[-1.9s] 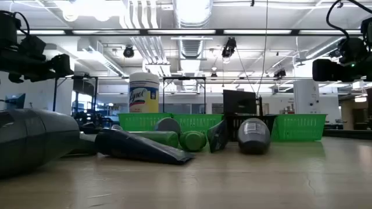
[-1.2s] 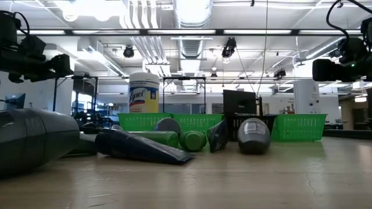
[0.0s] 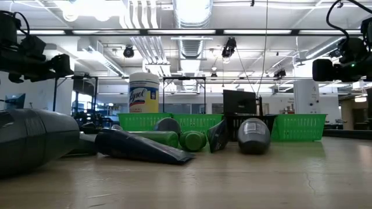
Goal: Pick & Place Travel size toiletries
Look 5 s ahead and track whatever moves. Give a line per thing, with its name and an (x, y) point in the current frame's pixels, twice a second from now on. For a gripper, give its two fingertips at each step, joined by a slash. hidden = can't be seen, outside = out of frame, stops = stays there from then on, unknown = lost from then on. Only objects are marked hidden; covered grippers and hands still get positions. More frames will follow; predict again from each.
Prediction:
gray bottle with barcode: (254, 136) (254, 136) (254, 136) (254, 136) (254, 136) (254, 136) (254, 136) (254, 136) (255, 136) (262, 123) (243, 93)
robot's right gripper: (318, 77)/(329, 77) (298, 72)/(302, 82) (290, 21)/(287, 33) (266, 16)/(265, 27) (238, 3)/(238, 12) (276, 67)/(295, 81) (242, 102)/(281, 111) (233, 125)/(280, 131) (239, 144)/(275, 148) (242, 131)/(268, 134) (229, 97)/(249, 103)

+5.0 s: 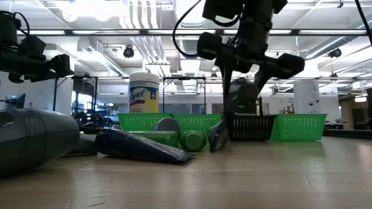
gray bottle with barcode: (243, 93) (270, 99) (293, 109) (295, 132) stops
dark tube with round gray cap: (167, 129) (167, 129) (167, 129) (167, 129) (167, 129) (167, 129) (167, 129) (167, 129) (176, 129) (182, 129) (208, 109)
dark blue printed tube: (219, 136) (219, 136) (219, 136) (219, 136) (219, 136) (219, 136) (219, 136) (219, 136) (225, 138) stops
robot's right gripper: (229, 97)/(249, 103) (270, 90)/(285, 90) (276, 117)/(290, 117) (271, 114)/(291, 114) (231, 78)/(252, 91) (186, 88)/(211, 100) (156, 98)/(189, 111) (148, 123)/(183, 133) (161, 139)/(191, 144) (163, 139)/(182, 142) (167, 120)/(182, 124)

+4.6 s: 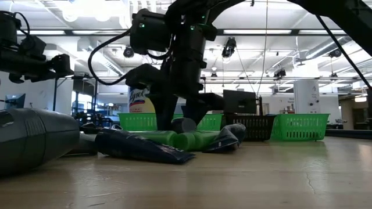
dark tube with round gray cap: (183, 129) (214, 104) (246, 78) (272, 96) (288, 119) (292, 127) stops
robot's left gripper: (58, 79)/(72, 77) (58, 81)/(72, 75) (58, 80)/(72, 75) (58, 80)/(72, 75) (58, 80)/(72, 74) (70, 59)/(81, 51) (97, 55)/(103, 44) (85, 67)/(81, 53) (72, 93)/(67, 90) (88, 92)/(81, 94) (76, 125)/(61, 126)
robot's right gripper: (165, 137)/(182, 140) (168, 111)/(181, 117) (235, 79)/(248, 79) (274, 108)/(290, 108) (269, 117)/(292, 116) (254, 102)/(279, 103) (250, 95)/(270, 97) (251, 93)/(268, 96) (250, 93)/(264, 96) stops

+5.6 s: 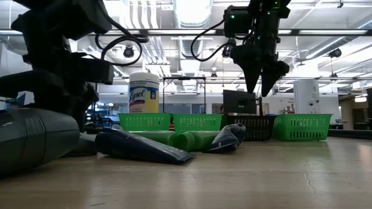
blue disposable razor: (87, 137) (87, 136) (89, 97) (122, 70) (153, 50) (169, 52) (176, 48) (180, 51) (183, 60) (186, 69) (203, 102)
robot's left gripper: (80, 145)/(73, 147) (71, 142)/(70, 143) (86, 98)/(85, 98) (122, 64)/(121, 65) (155, 49)/(154, 51) (169, 50)/(168, 52) (172, 51)/(171, 53) (175, 50)/(174, 52) (176, 50)/(173, 54) (166, 56)/(161, 66) (128, 69)/(129, 73)
robot's right gripper: (251, 94)/(263, 97) (253, 93)/(262, 96) (231, 77)/(241, 89) (197, 41)/(206, 61) (177, 36)/(186, 60) (176, 37)/(184, 61) (176, 37)/(182, 57) (177, 40)/(181, 52) (178, 48)/(179, 51) (186, 71)/(187, 73) (202, 102)/(205, 104)

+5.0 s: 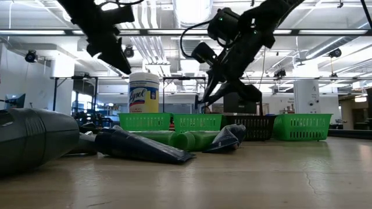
blue disposable razor: (203, 102) (196, 119) hidden hidden hidden hidden hidden hidden hidden hidden hidden
blue disposable razor: (113, 132) (113, 132) (113, 132) (113, 132) (113, 132) (113, 132) (112, 133) (110, 135) (110, 134) (108, 128) (113, 109)
robot's left gripper: (128, 69)/(129, 73) (117, 71)/(119, 72) (88, 91)/(86, 90) (93, 100)/(78, 96) (118, 122)/(104, 123) (143, 128)/(135, 130) (147, 132)/(145, 133) (138, 144)/(134, 145) (133, 147)/(123, 149) (130, 150)/(128, 151) (140, 106)/(139, 106)
robot's right gripper: (202, 102)/(205, 104) (189, 113)/(194, 117) (189, 98)/(202, 107) (207, 96)/(222, 105) (209, 94)/(222, 103) (214, 95)/(228, 105) (221, 102)/(234, 111) (220, 104)/(235, 112) (220, 104)/(234, 112) (219, 104)/(234, 112) (214, 79)/(226, 91)

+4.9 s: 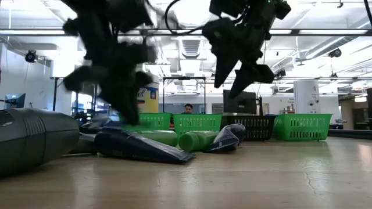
blue disposable razor: (107, 123) (139, 55) (163, 27) (174, 23) (178, 25) (182, 32) (189, 53) (195, 83) (201, 117) hidden hidden
robot's left gripper: (137, 121)/(136, 121) (150, 52)/(149, 53) (170, 24)/(169, 26) (181, 19)/(180, 21) (185, 14)/(184, 16) (186, 13)/(185, 16) (182, 22)/(178, 32) (135, 74)/(133, 78) (112, 94)/(108, 96) (72, 120)/(60, 114) (97, 113)/(99, 105)
robot's right gripper: (217, 87)/(229, 97) (187, 51)/(196, 66) (173, 25)/(179, 46) (170, 19)/(174, 39) (169, 20)/(172, 34) (170, 26)/(171, 28) (176, 51)/(177, 53) (194, 100)/(197, 102) (196, 113)/(198, 114) (198, 86)/(207, 93) (229, 80)/(240, 86)

